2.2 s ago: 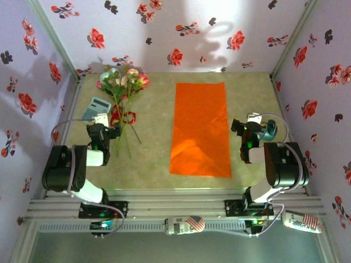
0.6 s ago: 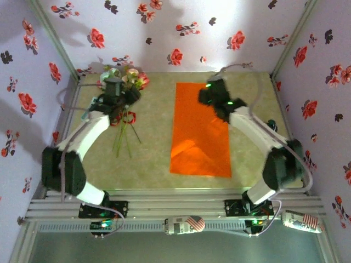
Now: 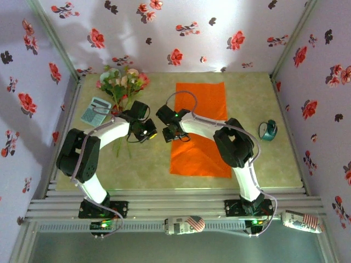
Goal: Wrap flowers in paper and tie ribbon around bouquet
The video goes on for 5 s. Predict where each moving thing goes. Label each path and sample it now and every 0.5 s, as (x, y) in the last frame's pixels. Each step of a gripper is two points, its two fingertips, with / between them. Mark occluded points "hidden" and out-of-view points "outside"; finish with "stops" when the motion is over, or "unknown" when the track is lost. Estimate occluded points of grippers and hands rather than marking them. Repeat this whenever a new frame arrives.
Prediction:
robot's left gripper: (155, 134)/(155, 134) (151, 134)/(151, 134) (149, 138)/(149, 138) (153, 139)/(153, 139) (176, 143)/(178, 141) (170, 142)/(174, 138) (173, 139)/(176, 136) (173, 131)/(178, 126) (181, 128)/(181, 128) (188, 117)/(188, 116) (198, 109)/(199, 109)
robot's right gripper: (170, 138)/(180, 135) (169, 149)/(178, 144) (168, 175)/(177, 165) (173, 168)/(173, 167) (177, 161)/(177, 161) (181, 160)/(181, 160) (181, 158)/(182, 158) (182, 158)/(182, 158) (181, 158)/(183, 158) (190, 143)/(204, 142) (203, 128)/(223, 128)

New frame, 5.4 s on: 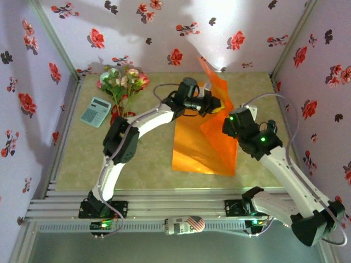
orange wrapping paper: (205, 126) (208, 125) (212, 123) (213, 123) (210, 122) (191, 110) (192, 115) (192, 116) (193, 118) (193, 119) (194, 120)
robot's left gripper: (224, 107)/(224, 107) (239, 127)/(239, 126) (241, 129)/(243, 126) (216, 118)/(219, 112) (197, 137)/(200, 133) (158, 109)/(161, 106) (189, 125)/(194, 122) (180, 136)/(185, 133) (164, 144)/(168, 140) stops
robot's right gripper: (229, 123)/(247, 127) (246, 123)/(261, 130) (230, 108)/(239, 114) (236, 107)/(243, 111) (235, 108)/(243, 112) (220, 124)/(228, 129) (219, 140)/(224, 143) (215, 123)/(224, 128) (205, 126)/(213, 131) (203, 141)/(211, 146) (209, 147)/(209, 147)

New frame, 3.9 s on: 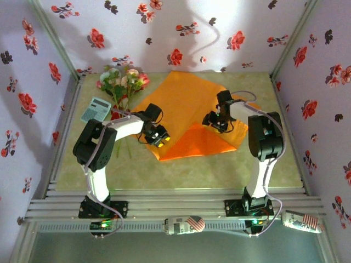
orange wrapping paper: (192, 117) (193, 119) (194, 120) (195, 121) (195, 122) (195, 124) (195, 128) (195, 130) (194, 134) stops
robot's left gripper: (164, 144)/(168, 140) (165, 143)/(169, 140) (165, 143)/(169, 140) (168, 136)/(174, 131) (192, 142)/(197, 139) (193, 170)/(199, 169) (186, 150)/(190, 147) (171, 144)/(175, 141) (169, 138)/(175, 133) (126, 104)/(131, 102) (120, 109)/(127, 109)
robot's right gripper: (205, 125)/(214, 130) (203, 141)/(212, 146) (208, 146)/(208, 146) (207, 149)/(207, 149) (204, 148)/(211, 147) (210, 121)/(218, 126) (201, 127)/(207, 132) (202, 133)/(210, 138) (202, 141)/(210, 144) (195, 144)/(200, 145) (195, 145)/(200, 146)

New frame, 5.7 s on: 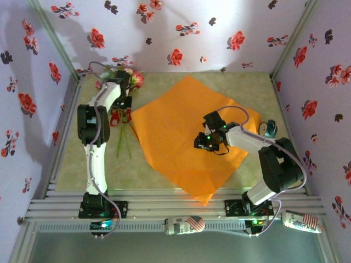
pink rose with stem: (128, 106) (152, 107) (177, 108) (201, 109) stops
pale blue flower sprig: (116, 101) (116, 101) (116, 101) (116, 101) (116, 101) (116, 101) (116, 94) (116, 78) (179, 82) (185, 91) (191, 101)
robot's left gripper: (122, 108)/(122, 108) (129, 84)/(129, 84) (199, 102)/(199, 102) (185, 98)/(194, 93) (105, 96)/(111, 92) (113, 105)/(119, 101) (118, 104)/(119, 103) (120, 87)/(120, 87) (180, 87)/(180, 87) (195, 107)/(196, 106) (184, 102)/(193, 98)
robot's right gripper: (196, 147)/(201, 148) (197, 145)/(201, 147) (214, 140)/(215, 141) (214, 144)/(215, 145) (213, 145)/(215, 146) (213, 144)/(215, 145) (213, 144)/(215, 145) (213, 144)/(215, 145) stops

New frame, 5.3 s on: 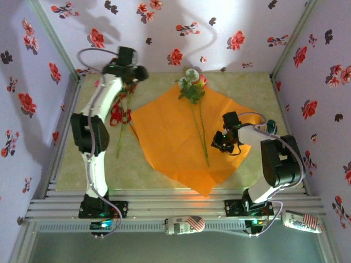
peach flower sprig: (127, 101) (127, 101) (127, 101) (126, 97) (126, 89) (133, 87) (174, 111) (186, 125) (185, 128) stops
robot's left gripper: (140, 79)/(146, 76) (122, 98)/(129, 96) (124, 99)/(130, 98) (127, 99)/(128, 99) (122, 86)/(122, 86) (137, 83)/(137, 82) (187, 103)/(188, 103) (184, 124)/(192, 119) (144, 97)/(152, 93) (120, 121)/(125, 120) (120, 129)/(124, 129)
robot's right gripper: (214, 147)/(215, 148) (213, 146)/(215, 147) (213, 145)/(215, 146) (213, 144)/(215, 145) (209, 158)/(210, 159) (211, 174)/(212, 175) (215, 179)/(217, 180) (214, 176)/(220, 178) (212, 162)/(219, 165) (208, 152)/(215, 154) (206, 149)/(213, 151)

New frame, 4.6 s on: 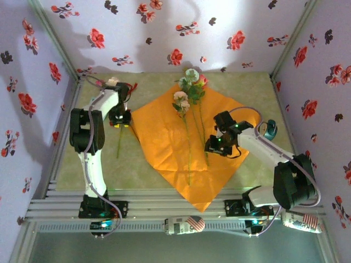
cream rose with stem: (118, 110) (119, 108) (120, 78) (152, 90) (185, 101) (192, 103) stops
small pink carnation: (117, 107) (117, 107) (117, 107) (117, 107) (117, 107) (117, 107) (117, 107) (117, 107) (117, 107) (116, 107) (114, 90)
robot's left gripper: (119, 126)/(125, 126) (121, 129)/(124, 129) (123, 104)/(123, 104) (188, 108)/(189, 108) (195, 119)/(200, 118) (160, 99)/(168, 96) (120, 99)/(123, 98) (107, 93)/(112, 90) (105, 93)/(110, 90) (108, 93)/(108, 93) (107, 46)/(107, 46)
robot's right gripper: (207, 151)/(214, 153) (206, 149)/(213, 151) (207, 148)/(214, 150) (216, 143)/(222, 145) (218, 146)/(225, 148) (217, 145)/(224, 148) (217, 144)/(223, 147) (217, 145)/(223, 148) (217, 146)/(224, 149) (217, 145)/(224, 148) (216, 142)/(223, 145)

